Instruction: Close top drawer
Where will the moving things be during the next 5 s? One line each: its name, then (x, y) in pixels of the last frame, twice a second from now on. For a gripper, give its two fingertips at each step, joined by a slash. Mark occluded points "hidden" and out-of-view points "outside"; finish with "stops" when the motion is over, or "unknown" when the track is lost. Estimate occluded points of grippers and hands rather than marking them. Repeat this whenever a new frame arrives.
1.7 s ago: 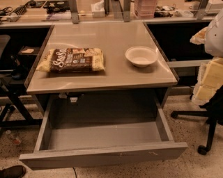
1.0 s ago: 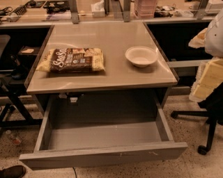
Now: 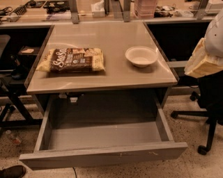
robot gripper with yellow fingers: (186, 71)/(186, 73) (193, 79)/(194, 82) (198, 101)/(199, 105) (200, 120)/(201, 125) (193, 140)/(194, 144) (184, 163)/(186, 167) (181, 173)/(183, 177) (173, 172)/(174, 177) (167, 169)/(168, 173) (164, 169)/(165, 173) (161, 167)/(162, 171)

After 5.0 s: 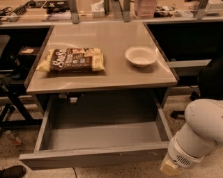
gray top drawer: (104, 129) (104, 129) (104, 129) (104, 129) (104, 129) (103, 119) (103, 115) stops
robot gripper with yellow fingers: (161, 167)/(162, 171) (157, 163)/(159, 166) (154, 159)/(155, 162) (154, 159)/(156, 162) (154, 159)/(156, 162) (154, 143)/(154, 174) (153, 138)/(153, 177) (153, 144)/(153, 175) (152, 149)/(153, 165) (149, 150)/(151, 156) (145, 145)/(147, 148)

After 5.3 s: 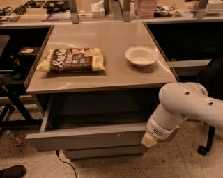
gray top drawer: (103, 115) (103, 115) (103, 115) (103, 108) (103, 106) (103, 106) (103, 106) (103, 106) stops
robot gripper with yellow fingers: (142, 141)/(144, 144) (143, 141)/(144, 144) (143, 141)/(144, 144) (144, 126)/(141, 157) (145, 121)/(139, 161) (144, 129)/(141, 154) (143, 140)/(143, 145) (139, 135)/(140, 139) (135, 130)/(136, 133) (132, 127)/(133, 129) (132, 127)/(133, 129)

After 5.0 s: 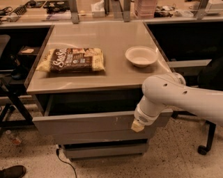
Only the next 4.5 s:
gray top drawer: (103, 104) (103, 102) (102, 98) stops
robot gripper with yellow fingers: (132, 127)/(133, 129) (133, 122)/(132, 133) (136, 109)/(128, 145) (136, 111)/(129, 143) (135, 119)/(131, 136) (132, 124)/(132, 130) (131, 124)/(132, 127) (130, 123)/(132, 125) (130, 122)/(131, 124) (132, 116)/(129, 129)

